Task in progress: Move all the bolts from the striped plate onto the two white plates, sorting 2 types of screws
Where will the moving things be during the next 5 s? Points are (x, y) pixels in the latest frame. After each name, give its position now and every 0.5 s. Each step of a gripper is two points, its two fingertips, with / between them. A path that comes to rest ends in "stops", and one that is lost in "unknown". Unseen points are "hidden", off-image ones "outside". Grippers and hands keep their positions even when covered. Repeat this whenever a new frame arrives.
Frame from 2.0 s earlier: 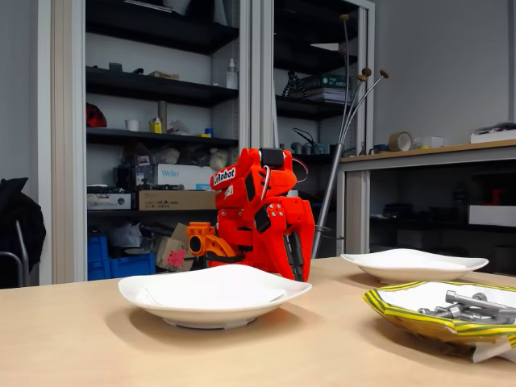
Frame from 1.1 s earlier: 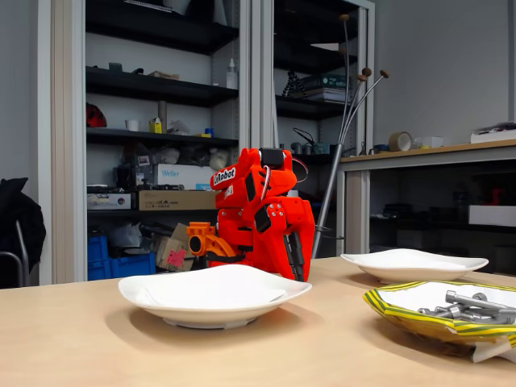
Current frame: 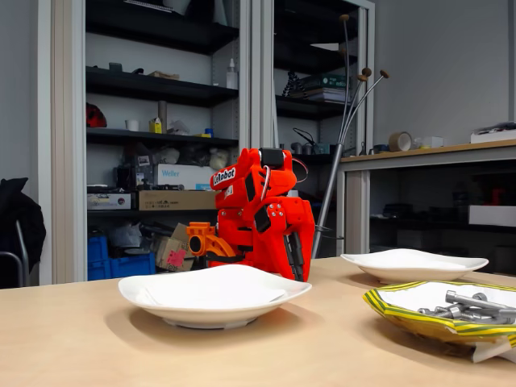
gripper: (302, 287)/(302, 287) (302, 287)/(302, 287) (302, 287)/(302, 287) (302, 287)/(302, 287) (302, 287)/(302, 287) (302, 287)/(302, 287) (296, 235)/(296, 235) (401, 237)/(389, 236) (507, 286)/(495, 285) outside outside/(507, 317)

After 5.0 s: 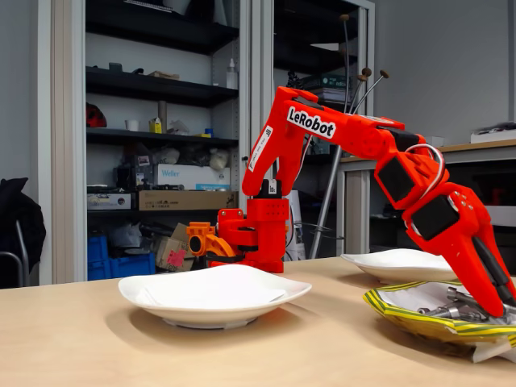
long silver bolt: (483, 302) (480, 308) (458, 281) (377, 272) (266, 288) (216, 296) stops
long silver bolt: (456, 307) (433, 297) (428, 294) (435, 297) (442, 300) (444, 301) (444, 301) (447, 301) (440, 297) (355, 292) (270, 288)
long silver bolt: (482, 314) (463, 312) (455, 311) (455, 311) (458, 312) (459, 312) (459, 312) (459, 312) (453, 311) stops
long silver bolt: (485, 319) (476, 319) (471, 317) (471, 316) (471, 316) (471, 316) (471, 316) (471, 316) (464, 315) stops
short silver bolt: (446, 314) (433, 311) (432, 310) (436, 310) (438, 310) (439, 310) (439, 310) (438, 310) stops
gripper: outside/(507, 317) (499, 325)/(497, 325) (471, 290)/(471, 290) (389, 238)/(389, 238) (238, 276)/(236, 276) (352, 268)/(344, 266) (464, 267)/(465, 263) (462, 312)/(460, 312) (452, 310)/(452, 310) (419, 262)/(419, 262) (260, 270)/(260, 270)

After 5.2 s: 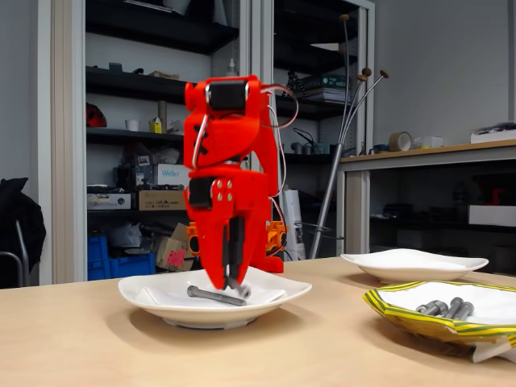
long silver bolt: (236, 286) (212, 295) stops
gripper: (234, 288)/(233, 288) (369, 253)/(360, 249) (464, 283)/(469, 280) (461, 300)/(468, 299) (453, 312)/(462, 311) (466, 325)/(477, 324) (461, 332)/(474, 333) (443, 327)/(455, 327) (435, 328)/(447, 327) (445, 335)/(458, 333) (446, 316)/(448, 316)

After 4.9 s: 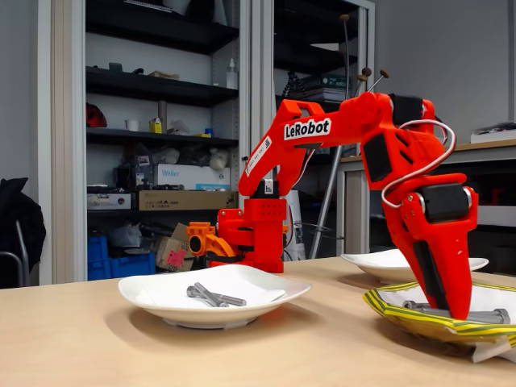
long silver bolt: (454, 314) (461, 320) (460, 314) (460, 314) (468, 309) (396, 271) (323, 233) (271, 252) (225, 286) (215, 293) (215, 293)
long silver bolt: (468, 317) (479, 315) (466, 319) (466, 319) (474, 318) (399, 279) (323, 241) (266, 256) (214, 285) (203, 290) (203, 290)
short silver bolt: (420, 306) (425, 309) (429, 310) (427, 309) (428, 309) stops
gripper: (446, 324)/(447, 324) (453, 274)/(453, 274) (451, 298)/(461, 297) (444, 327)/(461, 330) (468, 323)/(469, 323) (464, 300)/(465, 300) (351, 235)/(351, 234) (216, 262)/(215, 262) (254, 257)/(248, 259) (383, 261)/(379, 261) (425, 302)/(425, 303)

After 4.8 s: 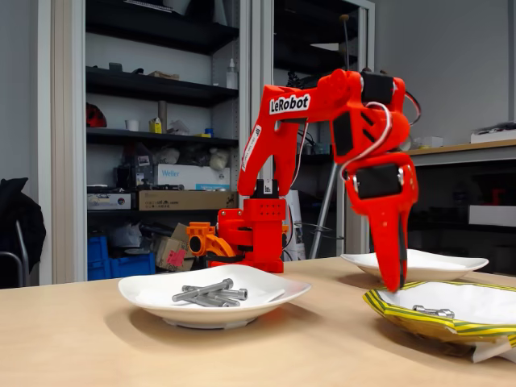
short silver bolt: (431, 311) (431, 311) (435, 310) (433, 300) (433, 288) (426, 260) (414, 225) (398, 267) stops
gripper: (401, 293)/(396, 295) (433, 314)/(436, 316) (432, 327)/(435, 329) (432, 319)/(432, 319) (428, 292)/(428, 292) (421, 256)/(421, 256) (416, 228)/(416, 228) (434, 230)/(427, 232) (449, 279)/(451, 277) (457, 313)/(458, 314) (439, 324)/(439, 325)

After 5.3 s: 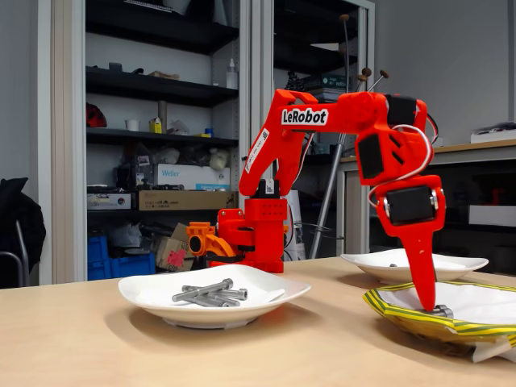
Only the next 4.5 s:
short silver bolt: (435, 312) (439, 315) (441, 316) (441, 316) (441, 316) (428, 303) (420, 270) (414, 234) hidden hidden
short silver bolt: (441, 315) (453, 318) hidden hidden hidden (463, 320) stops
gripper: (427, 309)/(427, 309) (432, 309)/(433, 311) (447, 327)/(453, 329) (440, 323)/(440, 323) (438, 326)/(440, 327) (430, 316)/(430, 316) (431, 233)/(431, 233) (422, 235)/(422, 235) (440, 230)/(436, 231) (474, 292)/(479, 289)

